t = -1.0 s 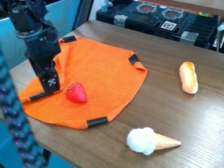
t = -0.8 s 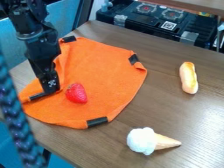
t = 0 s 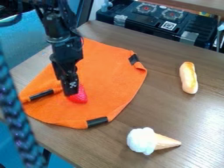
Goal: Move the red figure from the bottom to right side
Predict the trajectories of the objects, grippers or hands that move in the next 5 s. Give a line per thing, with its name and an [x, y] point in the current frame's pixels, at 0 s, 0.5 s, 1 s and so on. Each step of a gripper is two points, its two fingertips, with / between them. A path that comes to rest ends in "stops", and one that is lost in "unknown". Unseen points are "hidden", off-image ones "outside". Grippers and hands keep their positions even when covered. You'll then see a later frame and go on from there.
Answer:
red toy strawberry: [76, 93] [76, 94] [62, 96] [66, 107] [70, 114] [69, 115] [70, 115] [73, 115] [78, 100] [123, 84] [157, 93]
black robot gripper: [72, 94]/[64, 82] [79, 97]/[71, 84] [87, 108]/[84, 100] [83, 90]/[77, 81] [75, 77]/[67, 67] [70, 103]/[61, 90] [77, 126]/[62, 109] [80, 124]/[66, 109] [85, 110]/[70, 95] [132, 94]/[114, 81] [167, 104]/[147, 89]

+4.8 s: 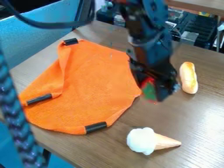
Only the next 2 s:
red toy strawberry: [152, 89] [165, 100] [178, 106] [176, 105] [175, 104]
black robot gripper: [162, 100]/[143, 86] [174, 111]/[153, 94] [174, 92]/[151, 75] [79, 84]/[70, 71] [50, 77]/[45, 66]

